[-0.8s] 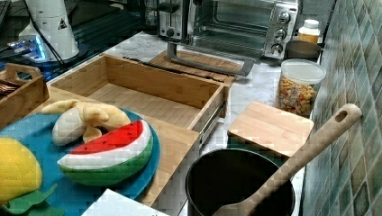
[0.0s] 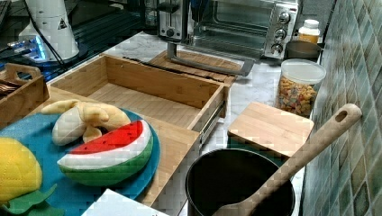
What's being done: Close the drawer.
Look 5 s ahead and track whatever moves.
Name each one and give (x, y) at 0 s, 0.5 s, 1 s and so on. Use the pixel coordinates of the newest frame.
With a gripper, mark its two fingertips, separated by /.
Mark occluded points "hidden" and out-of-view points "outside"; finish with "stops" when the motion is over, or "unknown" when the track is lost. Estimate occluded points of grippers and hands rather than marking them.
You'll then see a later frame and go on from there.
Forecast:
wooden drawer with black handle: (143, 99) (143, 99) (143, 99) (143, 99) (140, 102) (135, 106) (131, 110) (121, 120) (107, 134) (95, 145) (95, 145)
black robot gripper: (196, 21)/(199, 21) (199, 31)/(202, 32) (202, 42)/(206, 42) (192, 60)/(195, 60) (182, 70)/(185, 70) (174, 76)/(177, 77) (166, 83)/(170, 84) (153, 93)/(157, 94) (138, 105)/(142, 106) (125, 115)/(130, 116) (126, 115)/(131, 116)

